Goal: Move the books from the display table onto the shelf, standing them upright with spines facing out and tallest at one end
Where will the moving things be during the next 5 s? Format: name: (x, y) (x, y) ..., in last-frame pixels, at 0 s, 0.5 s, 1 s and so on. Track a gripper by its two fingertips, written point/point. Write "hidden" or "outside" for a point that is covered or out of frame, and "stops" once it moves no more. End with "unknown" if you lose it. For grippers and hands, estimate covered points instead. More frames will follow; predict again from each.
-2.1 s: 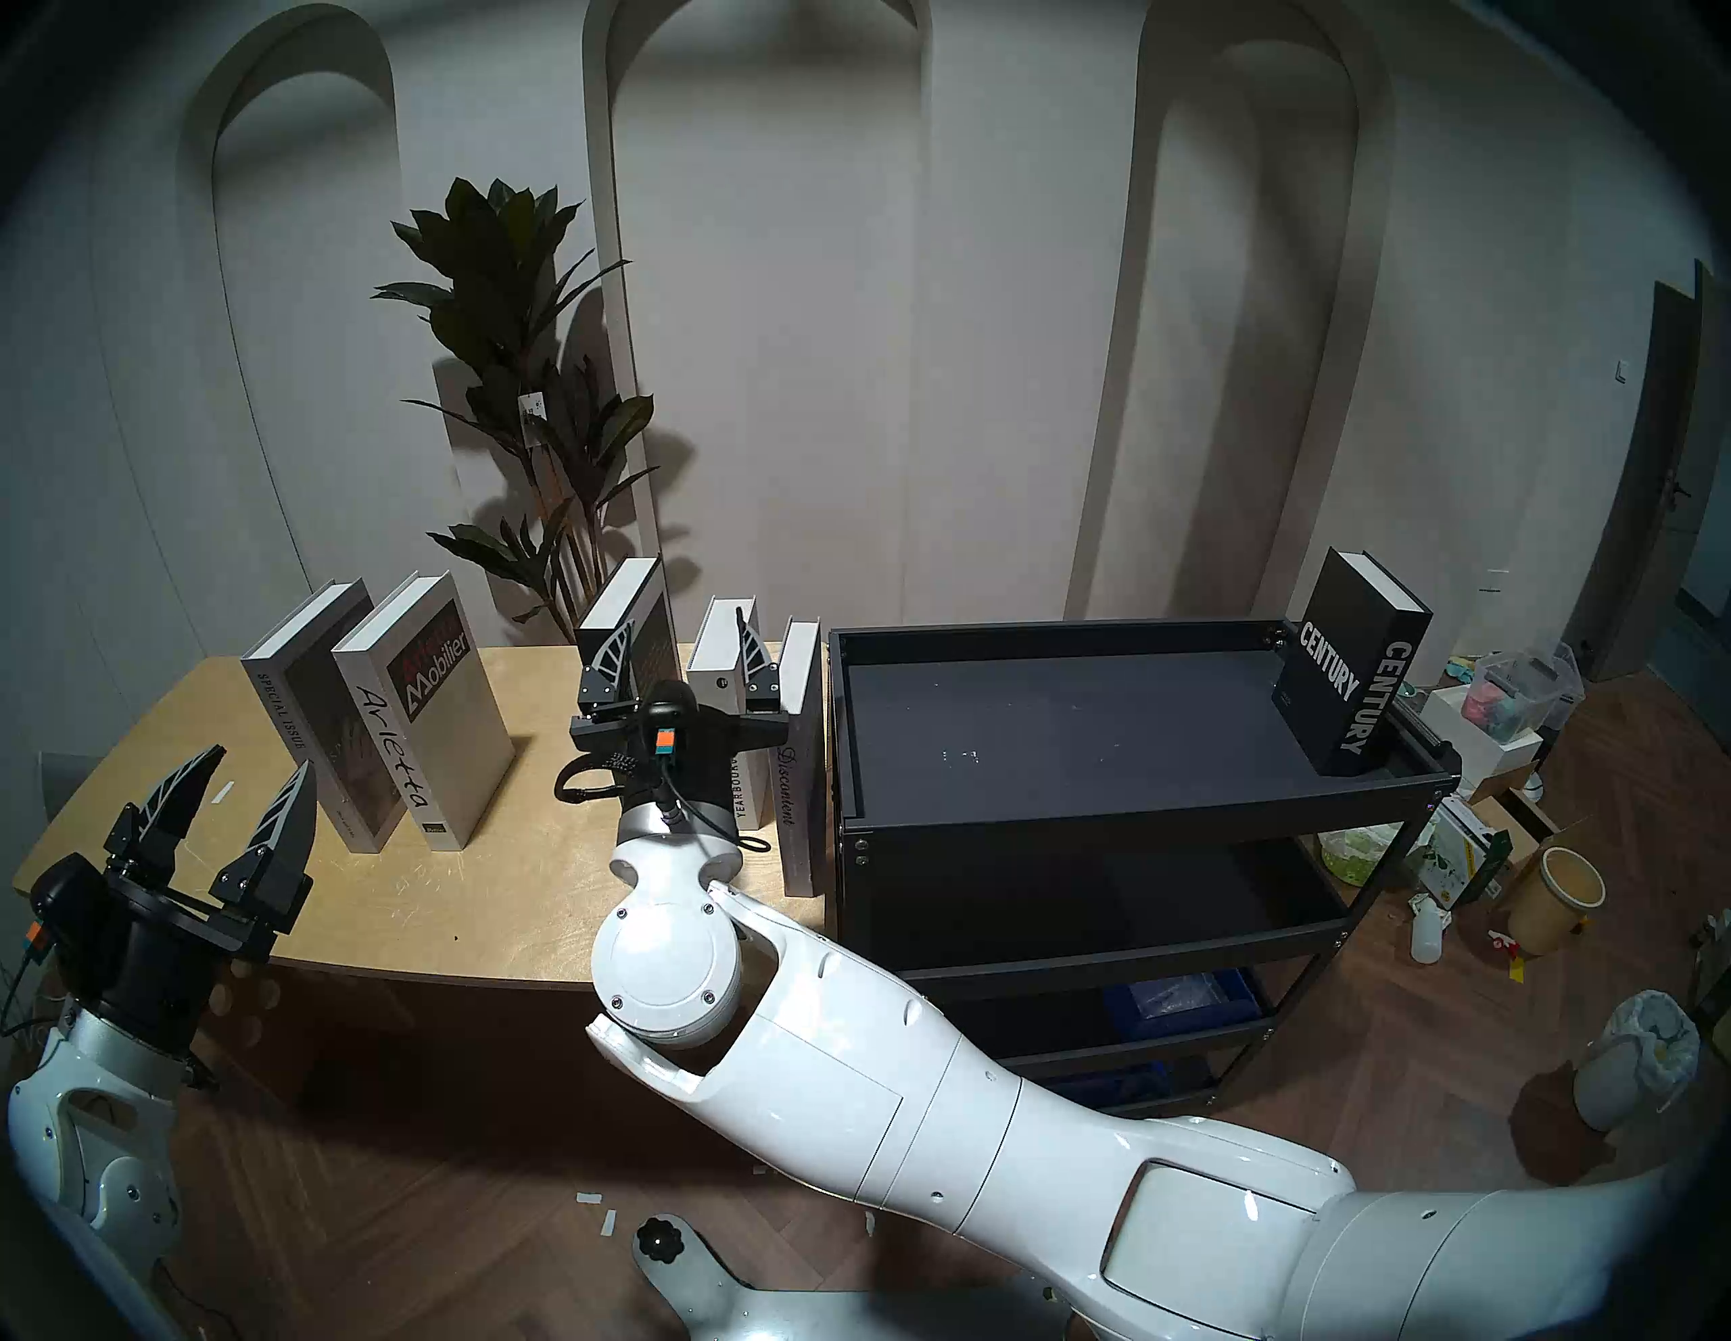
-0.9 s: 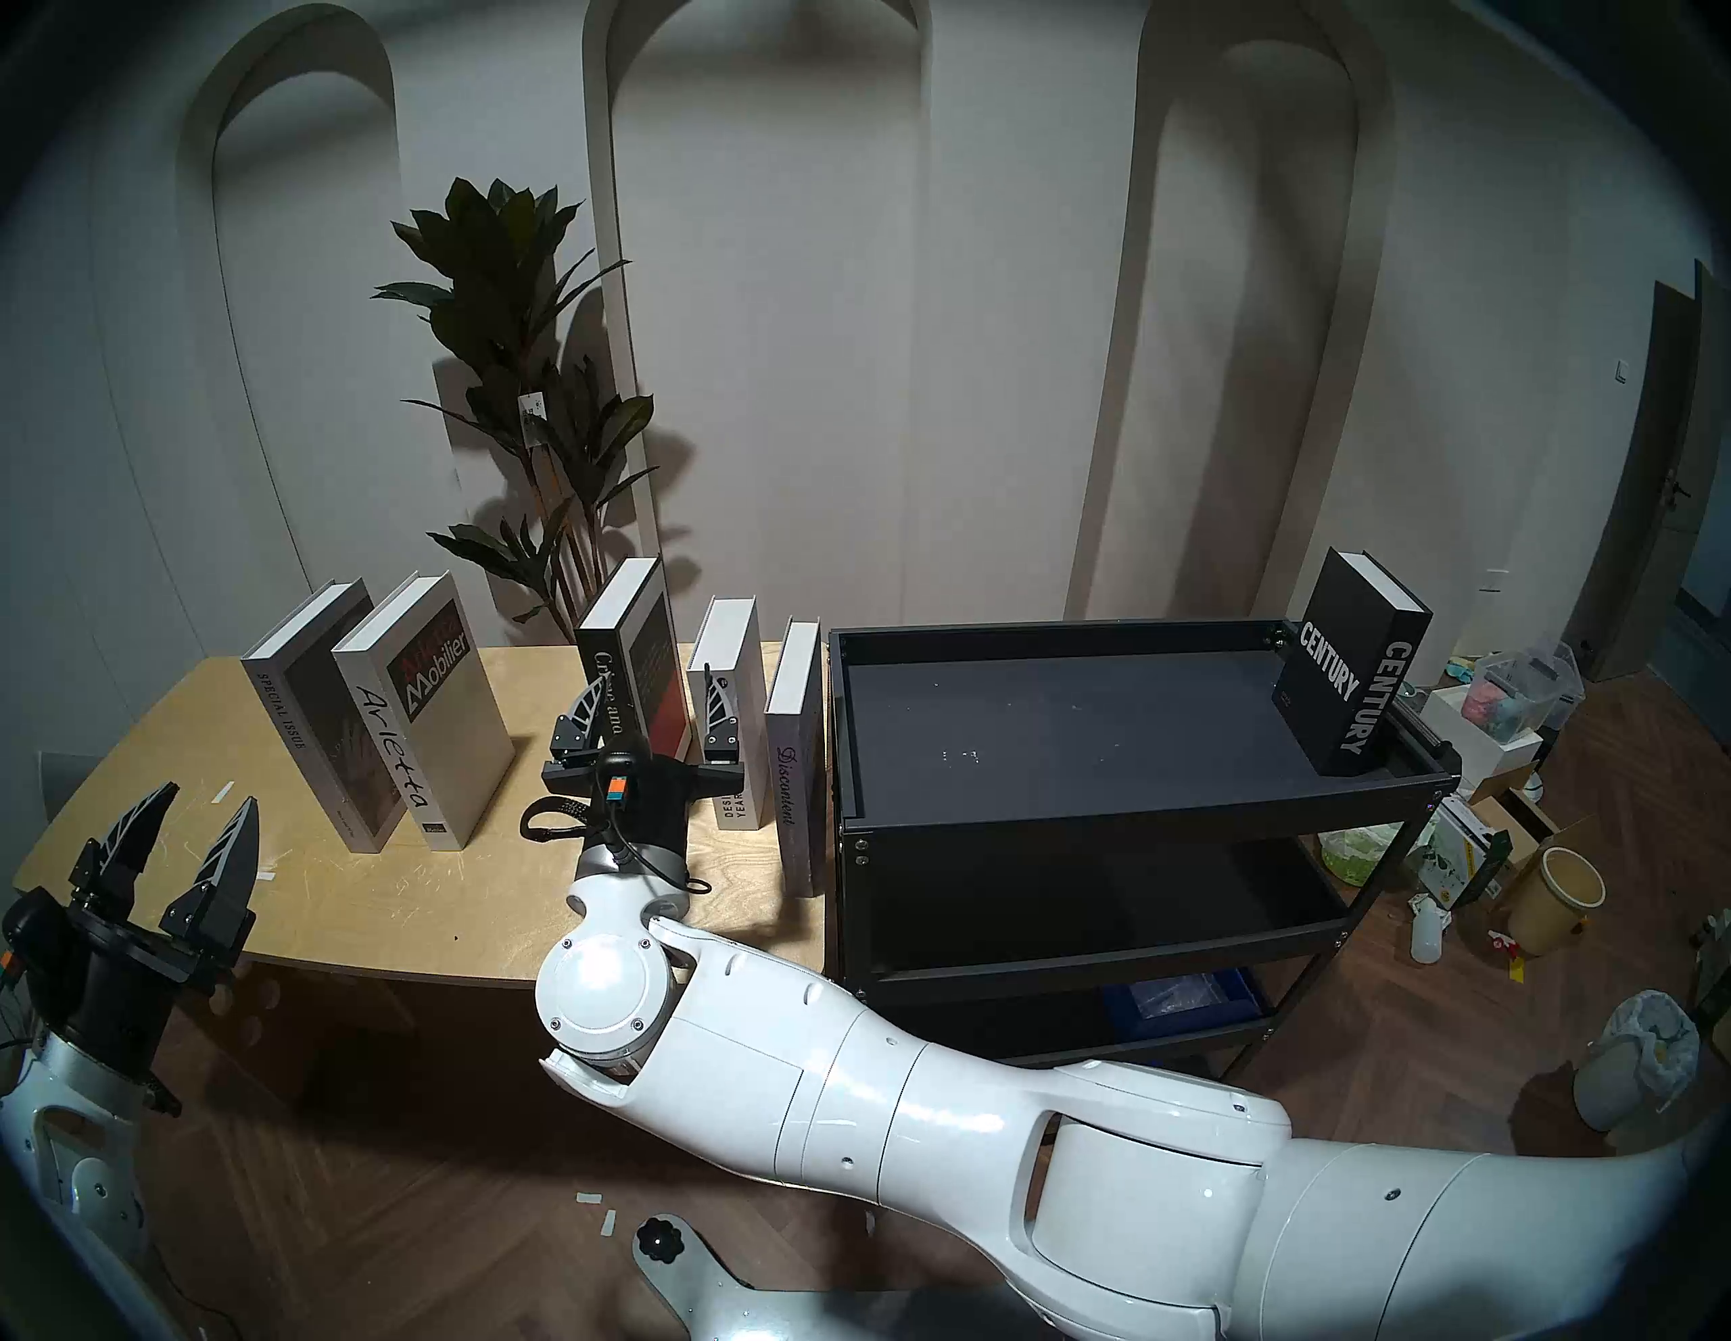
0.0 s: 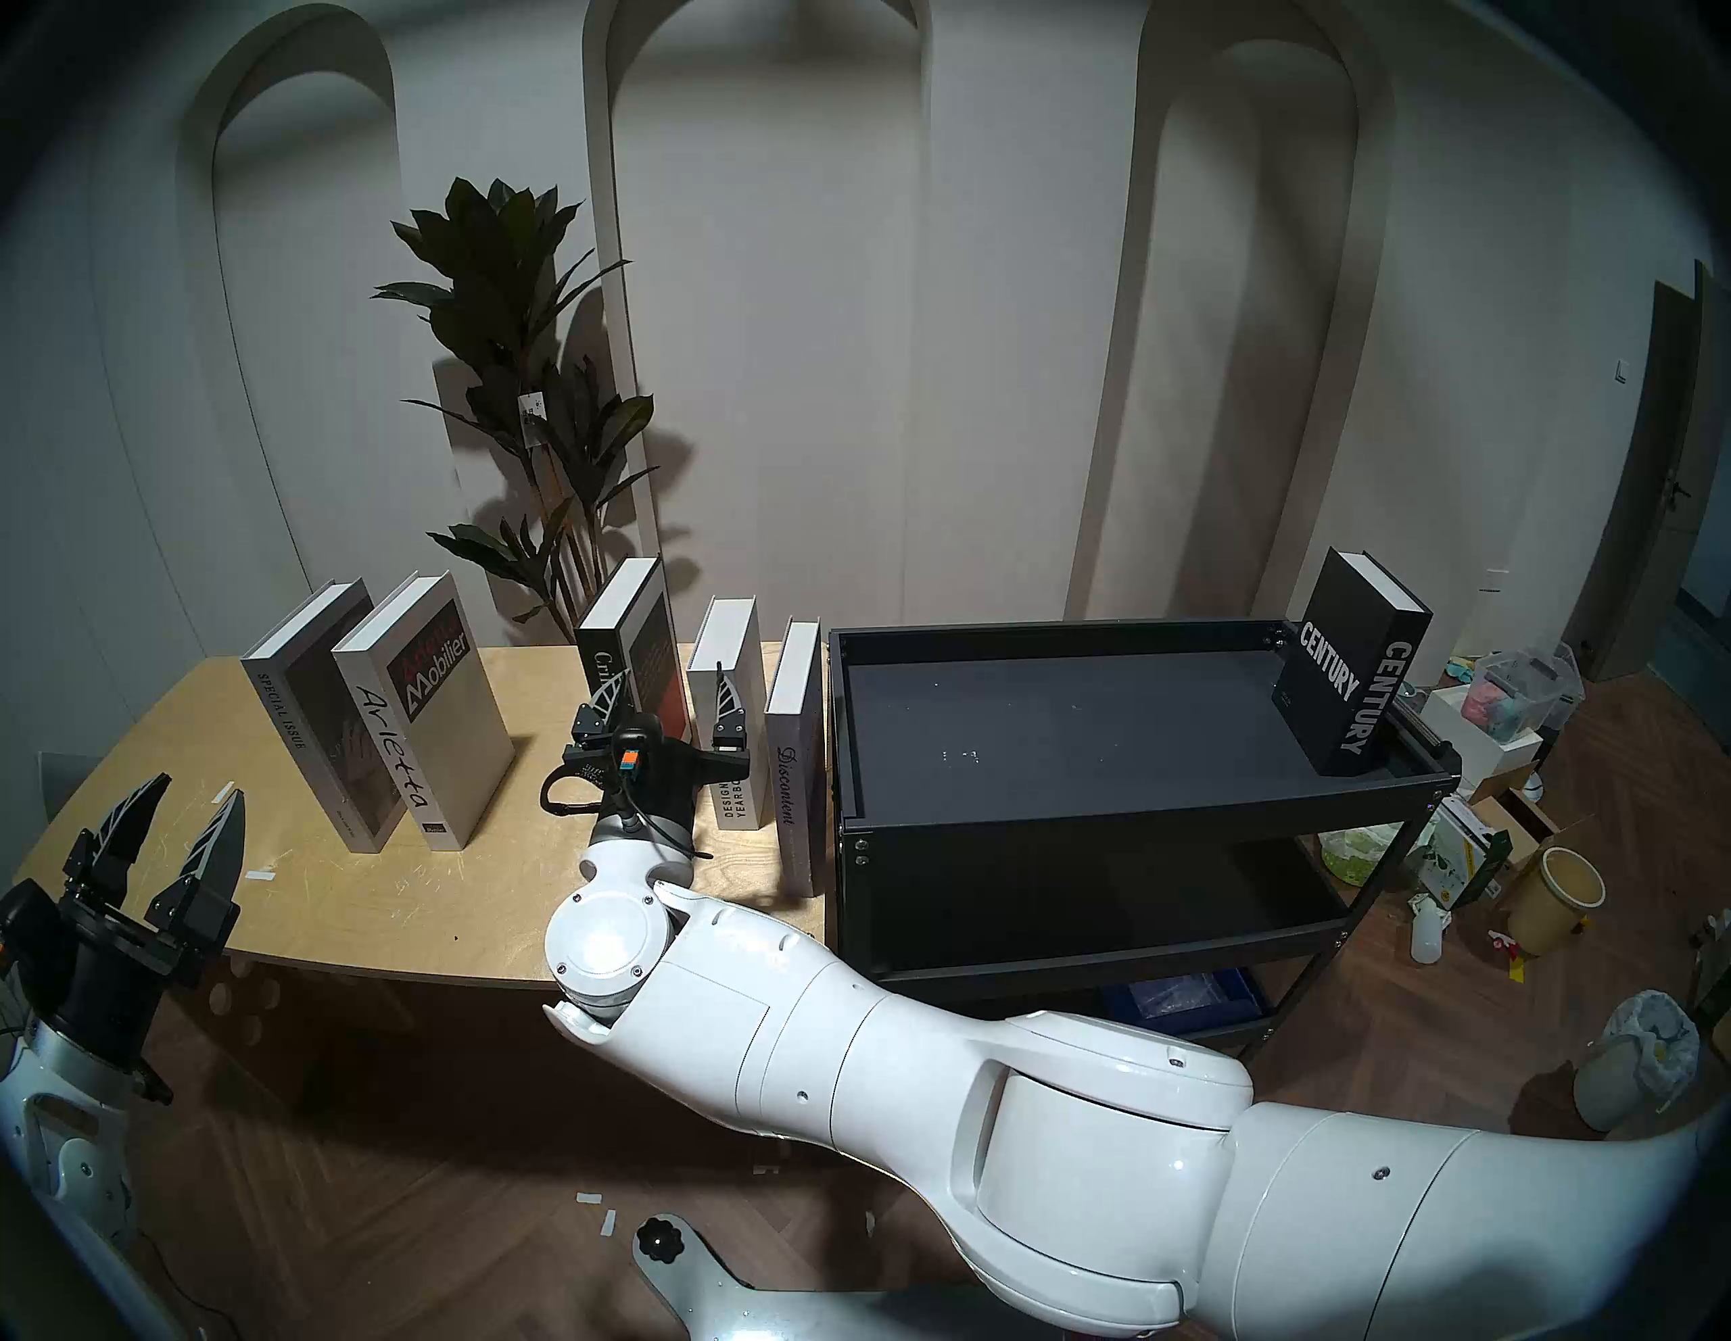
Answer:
white Design Hotels book: (730, 714) (730, 714) (730, 714) (730, 714) (728, 713) (716, 710) (705, 676) (705, 591) (705, 471) (780, 402) (906, 370)
robot's left gripper: (156, 784)/(225, 804) (156, 780)/(223, 798) (155, 778)/(221, 796) (152, 779)/(215, 796) (146, 778)/(206, 792) (136, 766)/(192, 777) (136, 757)/(189, 769) (142, 750)/(195, 764) (165, 742)/(222, 756) (213, 747)/(275, 758) (233, 751)/(296, 760)
robot's right gripper: (704, 679)/(616, 677) (723, 682)/(638, 677) (732, 682)/(650, 679) (723, 672)/(640, 671) (737, 661)/(658, 662) (705, 655)/(670, 656) (686, 623)/(653, 625) (699, 540)/(663, 537) (697, 417)/(657, 408) (749, 338)/(708, 329) (916, 307)/(879, 299)

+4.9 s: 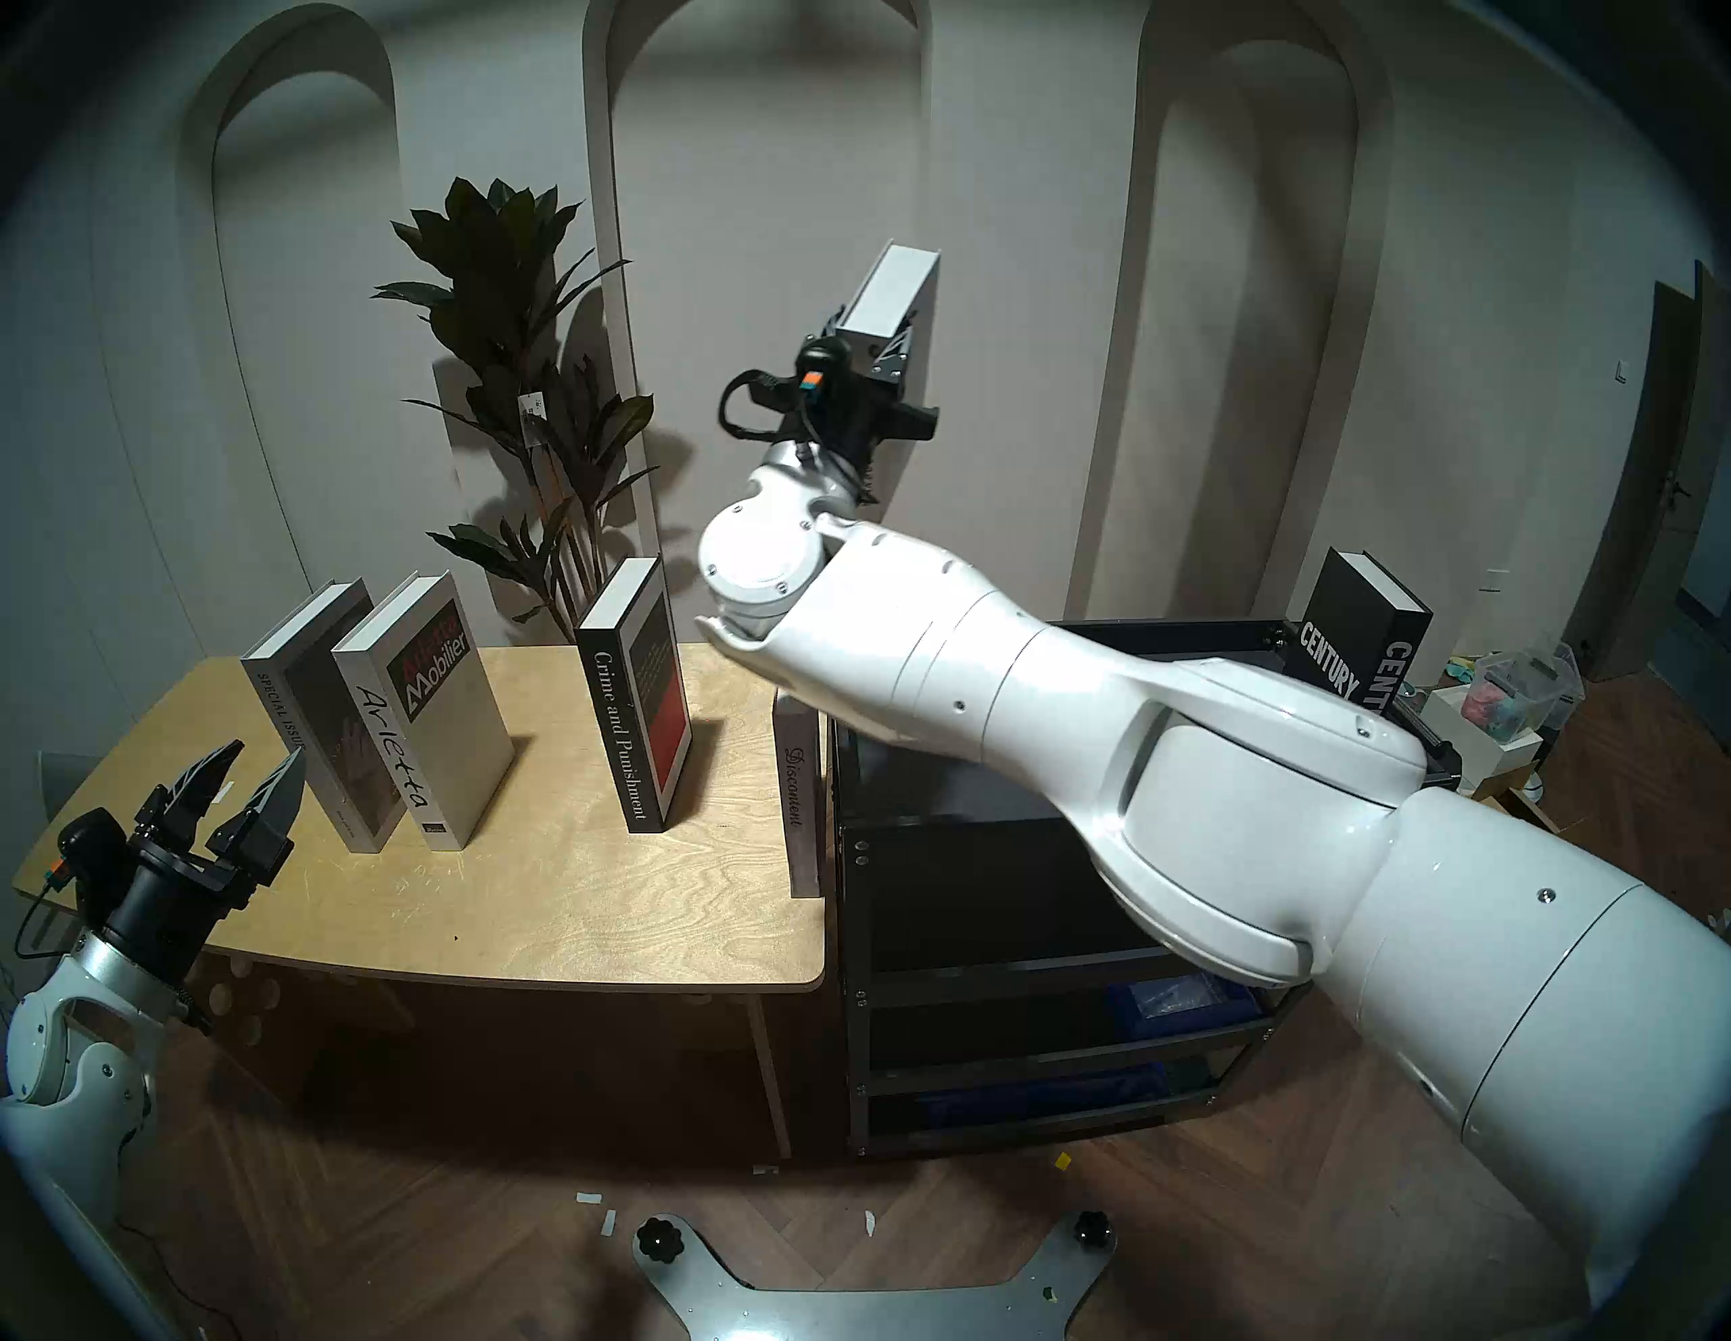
white Design Hotels book: (882, 379) (973, 356) (1020, 360) (1047, 400) (1077, 425) (1107, 450) (1135, 481) (1159, 522) (1183, 562) (1220, 586) (1250, 602)
robot's left gripper: (228, 750)/(290, 759) (256, 755)/(320, 765) (281, 754)/(347, 771) (310, 752)/(377, 779) (324, 753)/(391, 787) (334, 754)/(401, 793) (340, 754)/(407, 797) (339, 752)/(406, 797) (332, 751)/(399, 796) (321, 747)/(389, 793) (309, 744)/(377, 792)
robot's right gripper: (885, 318)/(847, 309) (990, 283)/(953, 277) (1027, 289)/(991, 284) (1050, 327)/(1015, 324) (1073, 342)/(1038, 341) (1111, 367)/(1076, 368) (1152, 401)/(1119, 403) (1183, 428)/(1151, 432) (1205, 472)/(1175, 478) (1246, 502)/(1218, 507) (1289, 521)/(1262, 522)

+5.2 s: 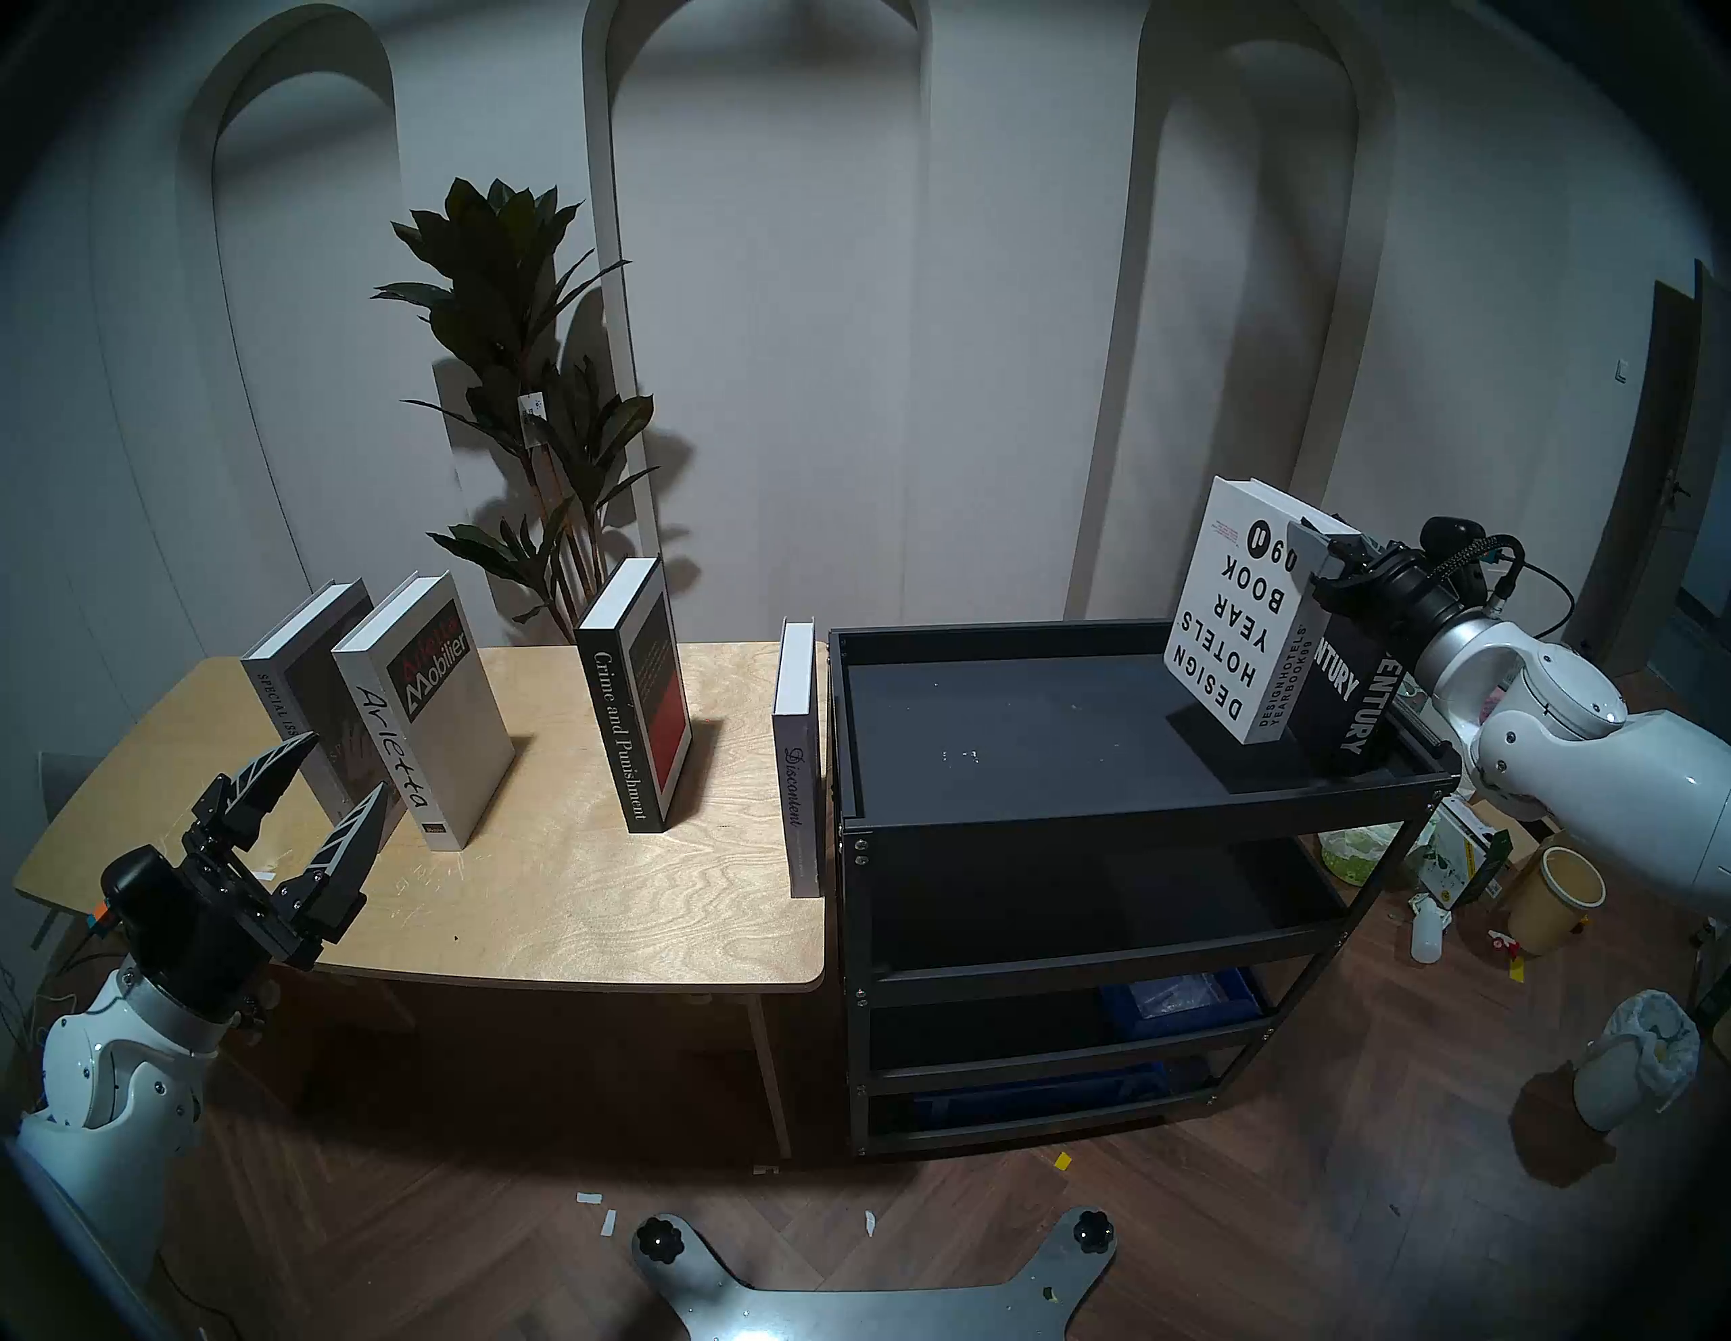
white Design Hotels book: (1258, 611) (1305, 600) (1334, 624) (1343, 656) (1349, 671) (1353, 678) stops
robot's right gripper: (1309, 523)/(1283, 524) (1359, 512)/(1332, 514) (1384, 543)/(1358, 546) (1393, 581)/(1368, 584) (1402, 601)/(1378, 603) (1410, 612)/(1386, 615) (1413, 621)/(1389, 623) (1407, 636)/(1382, 639) (1426, 643)/(1386, 645) (1432, 657)/(1384, 659) (1462, 609)/(1399, 612)

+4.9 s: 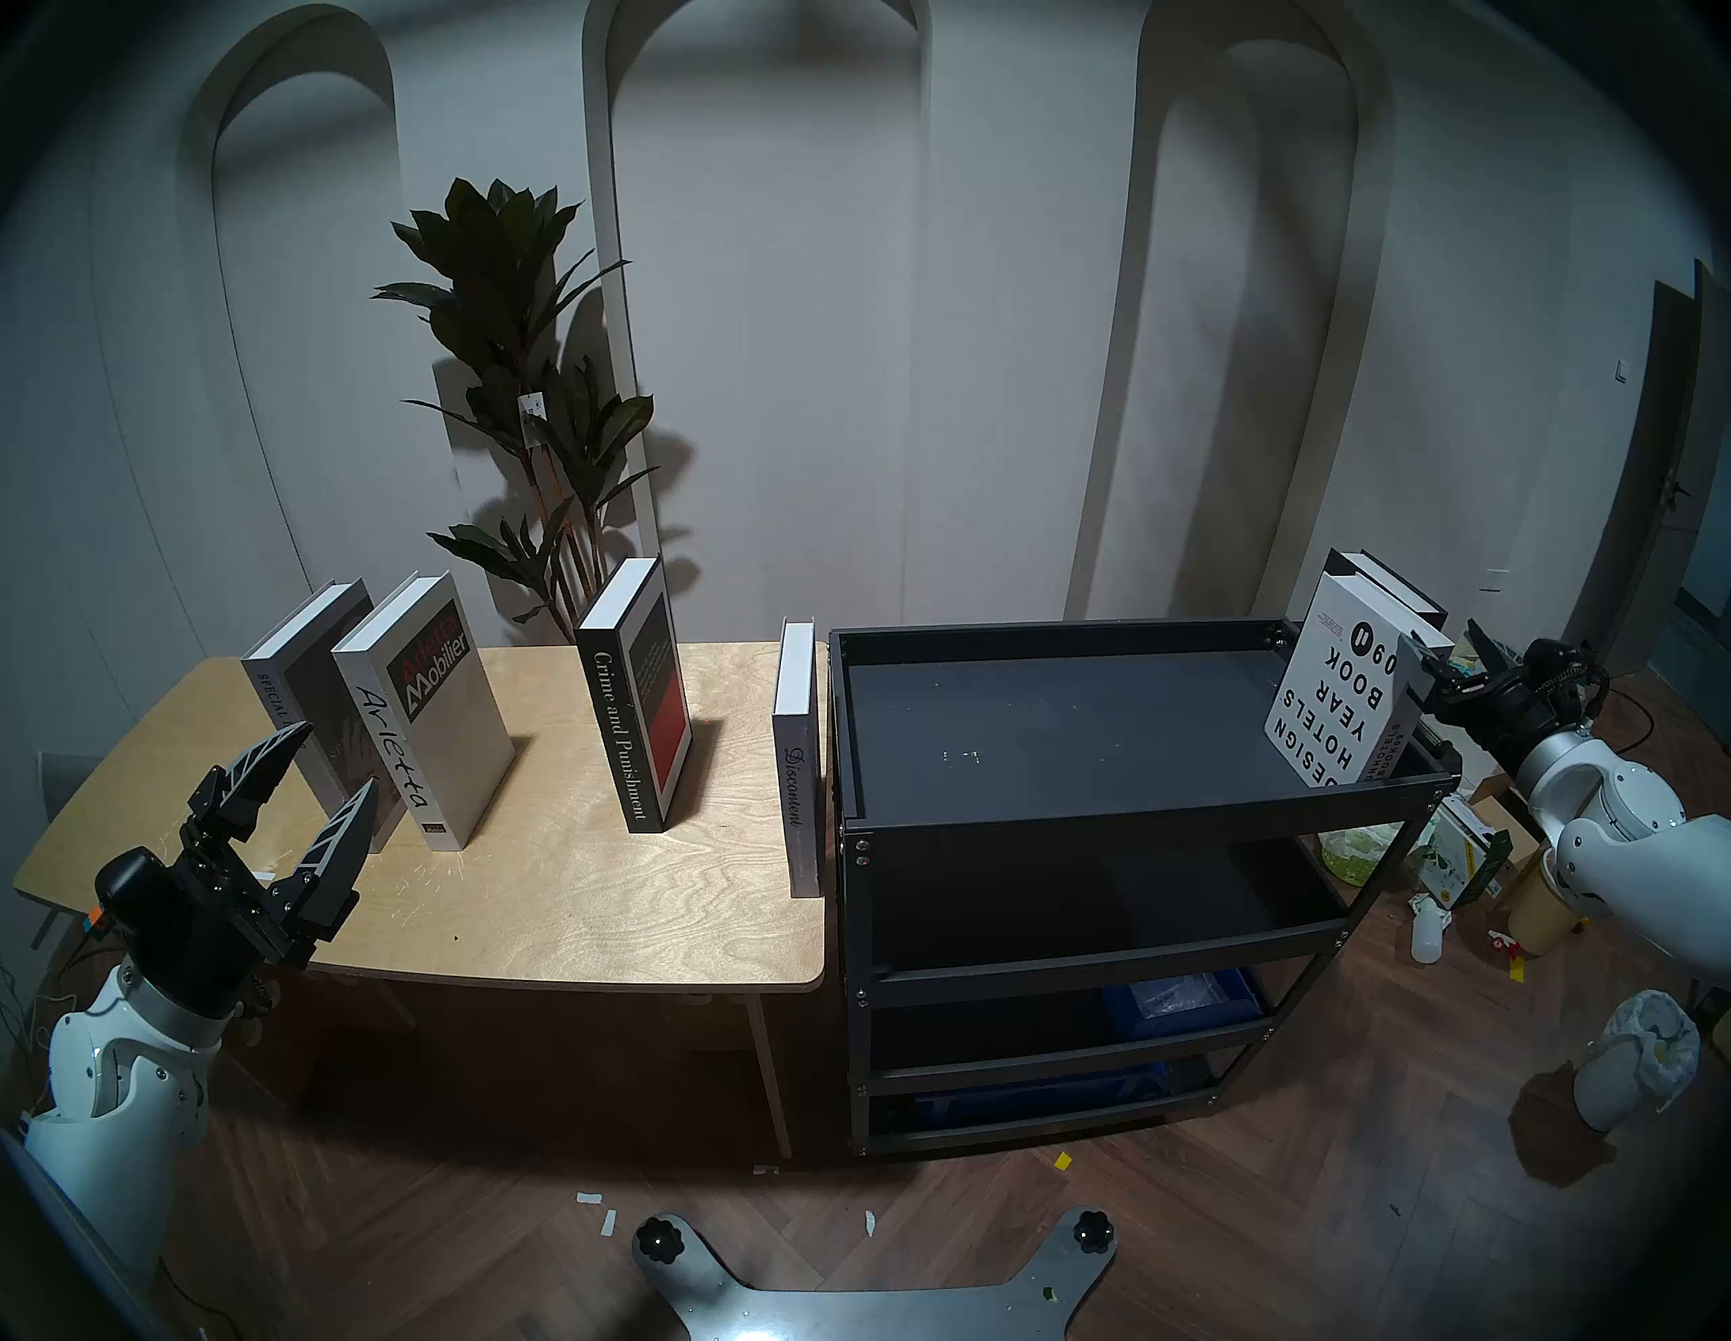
robot's right gripper: (1452, 627)/(1389, 631) (1470, 549)/(1407, 550) (1371, 523)/(1310, 528) (1255, 569)/(1199, 562) (1201, 580)/(1133, 575) (1115, 606)/(1037, 611) (1022, 620)/(935, 631) (983, 608)/(885, 614) (948, 631)/(844, 634) (900, 645)/(797, 648) (876, 662)/(777, 667)

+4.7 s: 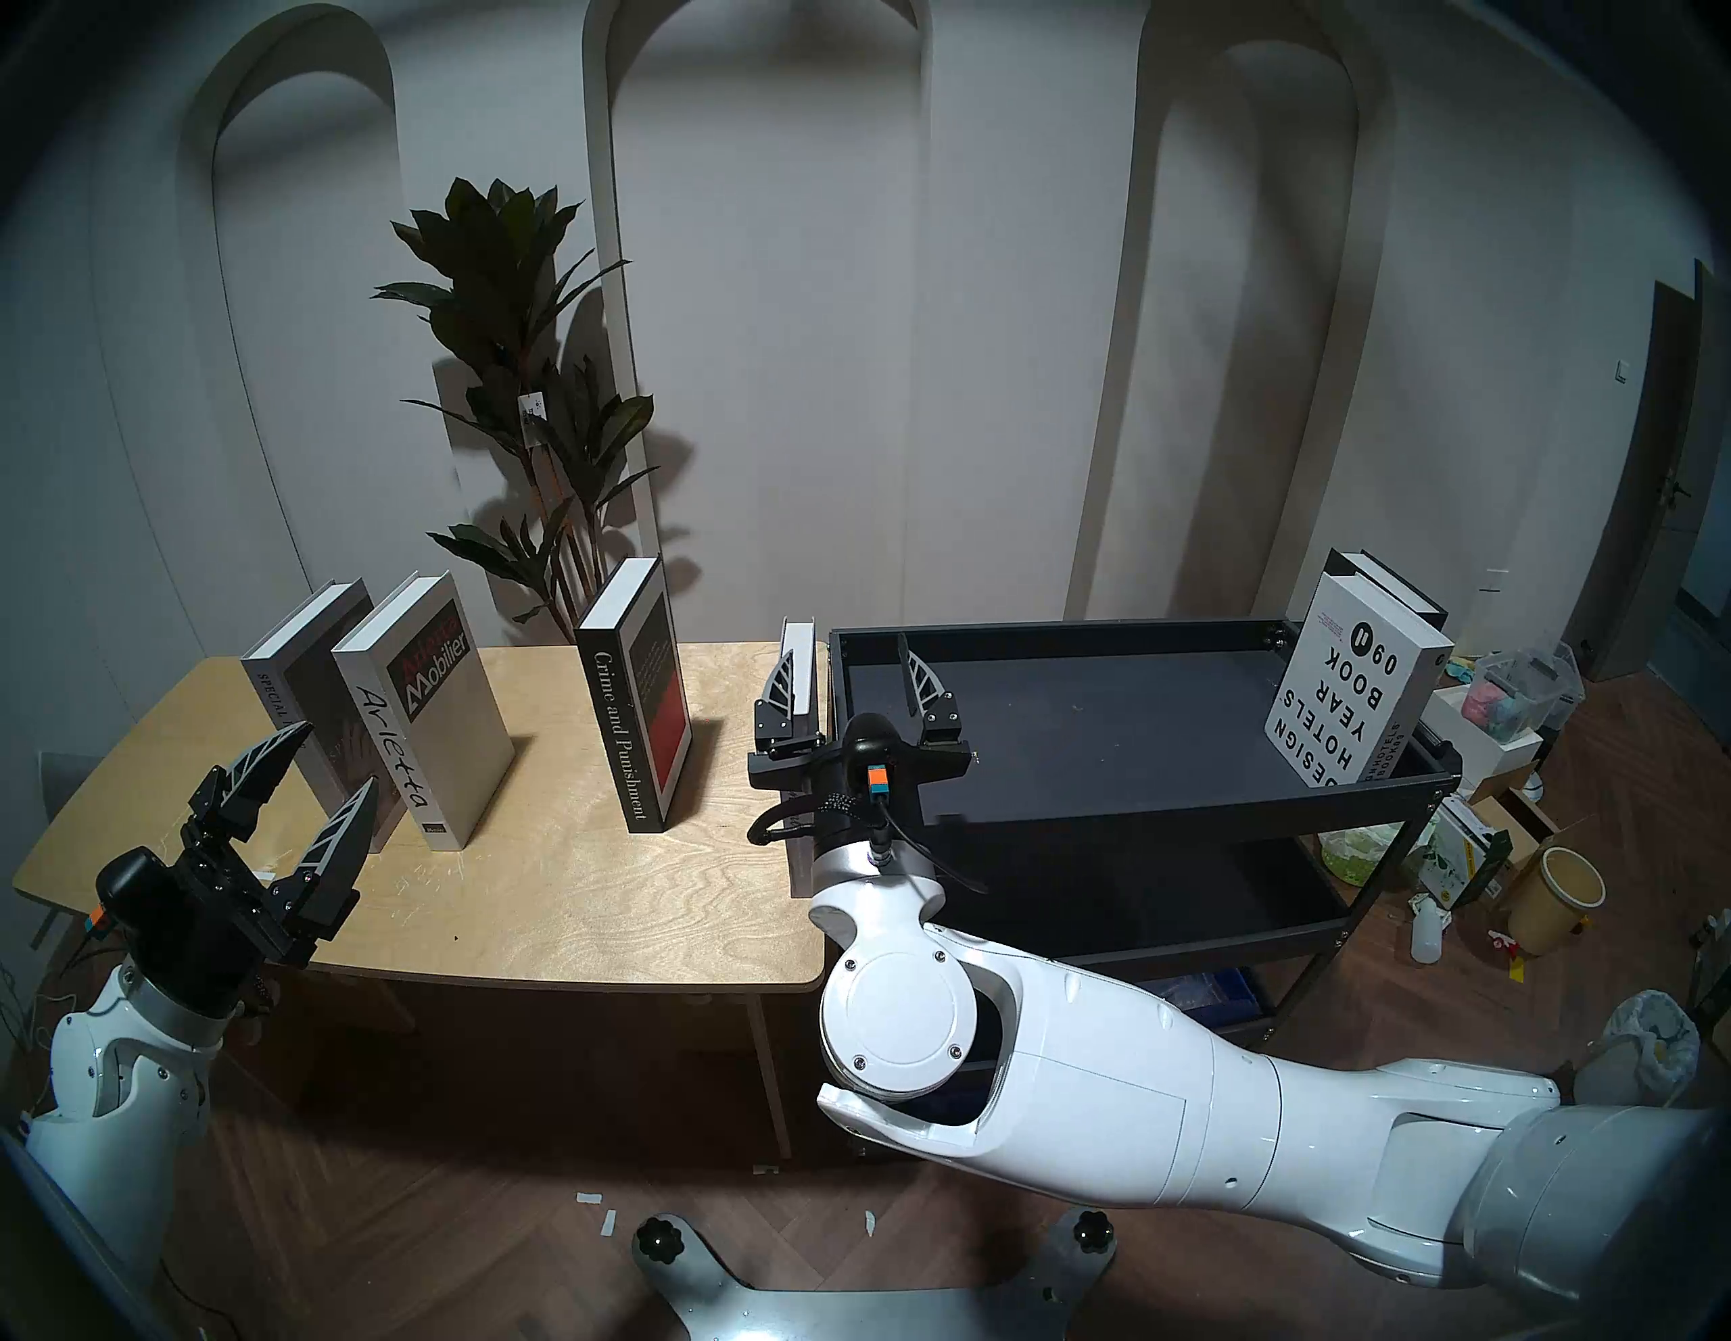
thin lavender book: (798, 757) (798, 757) (798, 757) (798, 757) (800, 757) (806, 757) (819, 752) (829, 626) (891, 581) (986, 590) (1078, 599)
robot's right gripper: (886, 653)/(784, 657) (868, 665)/(770, 672) (838, 666)/(743, 675) (818, 677)/(727, 685) (819, 686)/(730, 692) (831, 686)/(742, 687) (823, 685)/(792, 684) (826, 556)/(793, 553) (873, 469)/(840, 466) (978, 478)/(948, 478) (1095, 501)/(1066, 504)

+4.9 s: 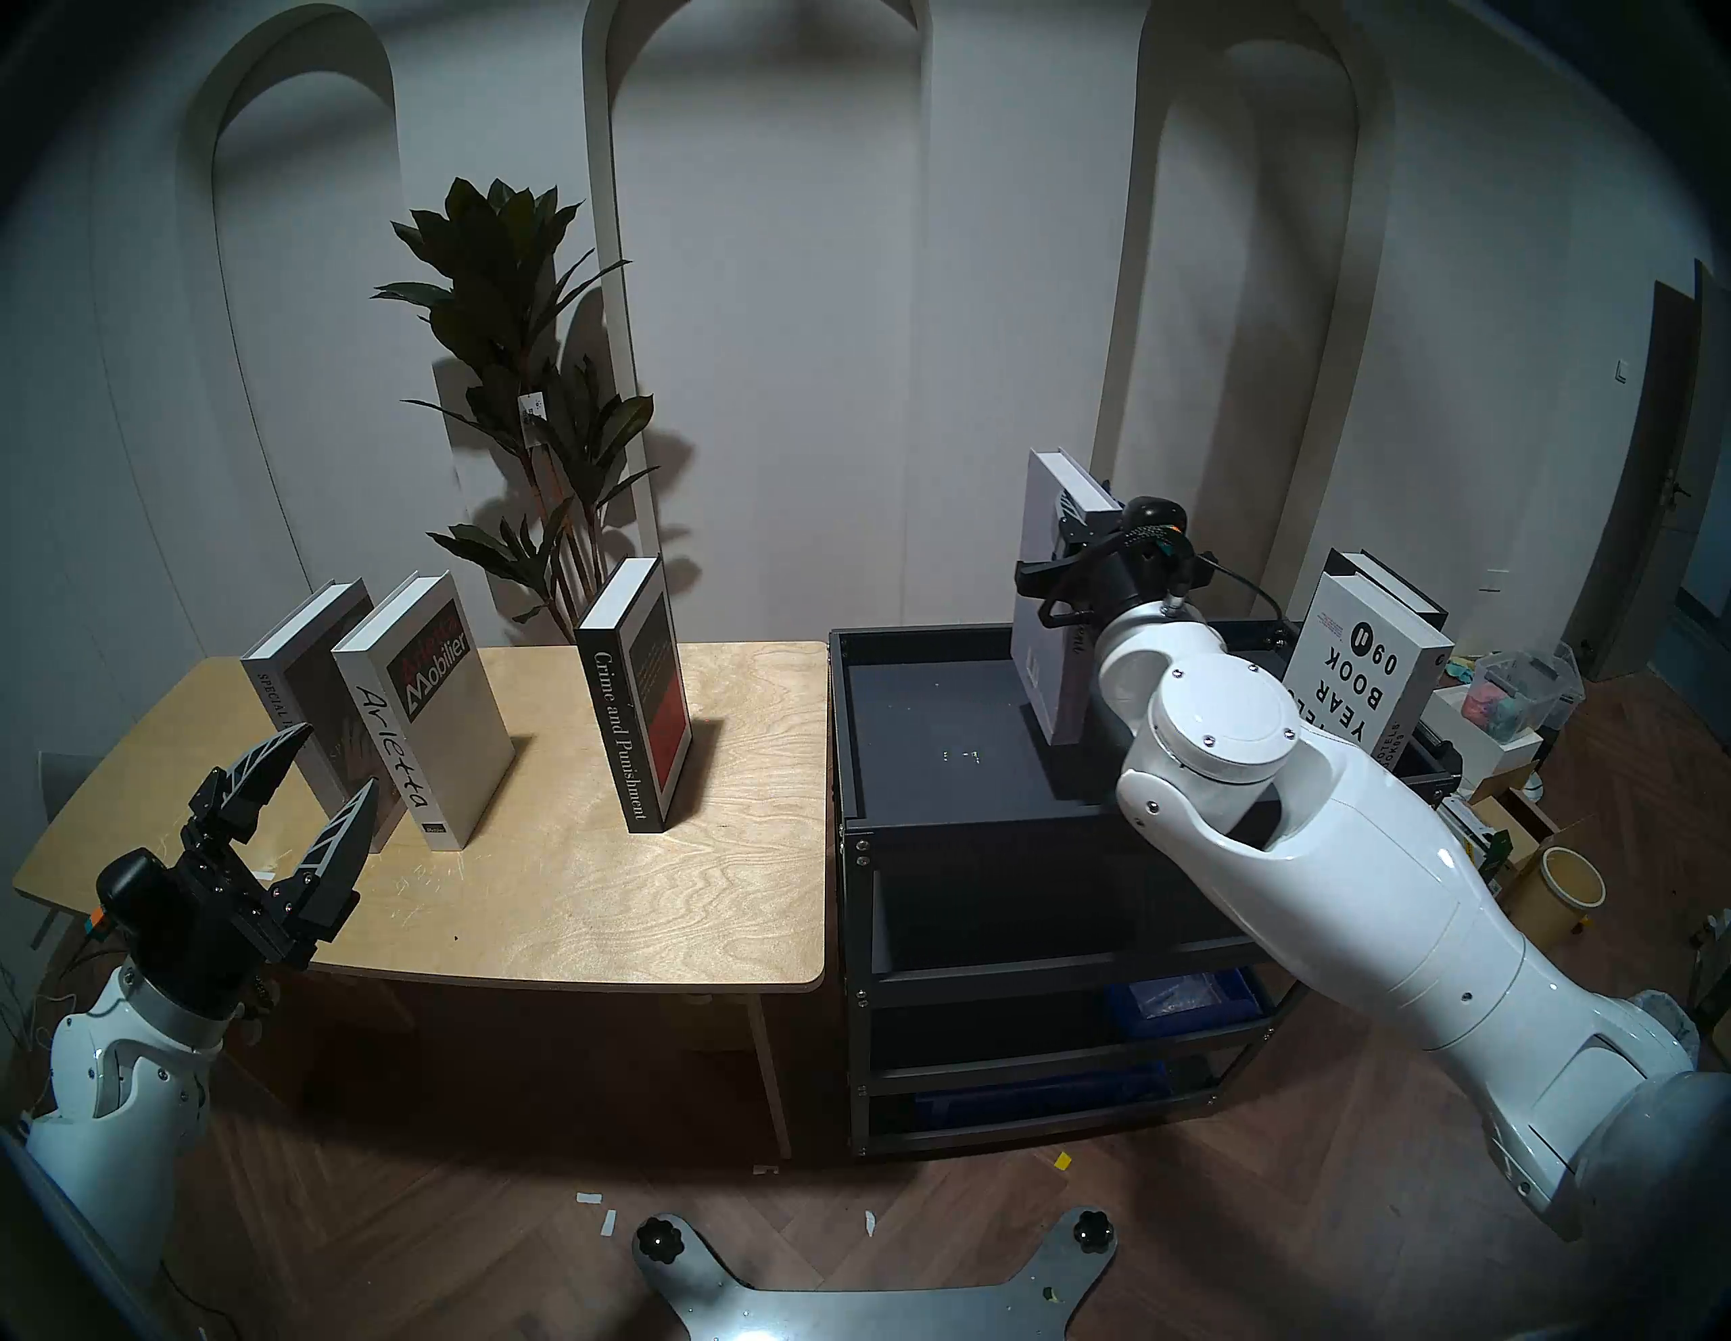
thin lavender book: (1063, 598) (1138, 604) (1209, 612) (1257, 629) (1279, 650) (1280, 668) (1286, 668) (1303, 657) (1311, 668) stops
robot's right gripper: (1078, 494)/(1049, 495) (1133, 519)/(1105, 523) (1227, 508)/(1200, 513) (1273, 532)/(1246, 536) (1317, 557)/(1290, 560) (1318, 579)/(1295, 579) (1319, 583)/(1299, 586) (1333, 557)/(1311, 561) (1345, 603)/(1322, 607) (1361, 625)/(1339, 628) (1348, 586)/(1326, 590)

